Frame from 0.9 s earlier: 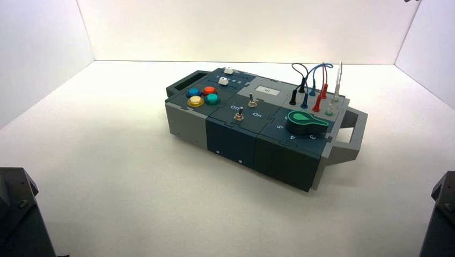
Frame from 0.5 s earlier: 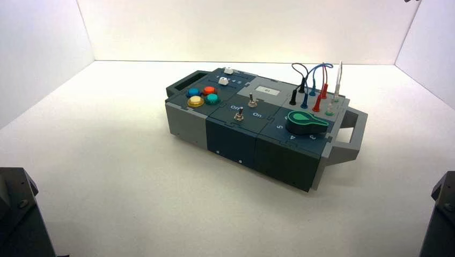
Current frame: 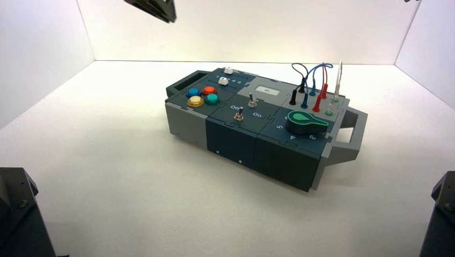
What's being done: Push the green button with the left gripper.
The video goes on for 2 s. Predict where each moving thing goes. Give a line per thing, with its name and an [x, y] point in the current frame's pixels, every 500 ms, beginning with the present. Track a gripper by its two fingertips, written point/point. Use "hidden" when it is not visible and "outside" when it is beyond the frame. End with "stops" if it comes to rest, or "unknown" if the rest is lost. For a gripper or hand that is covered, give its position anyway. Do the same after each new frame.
left gripper: [168, 23]/[174, 22] [191, 52]/[195, 51] [205, 76]/[208, 75] [210, 91]/[213, 90] [211, 97]/[215, 96]

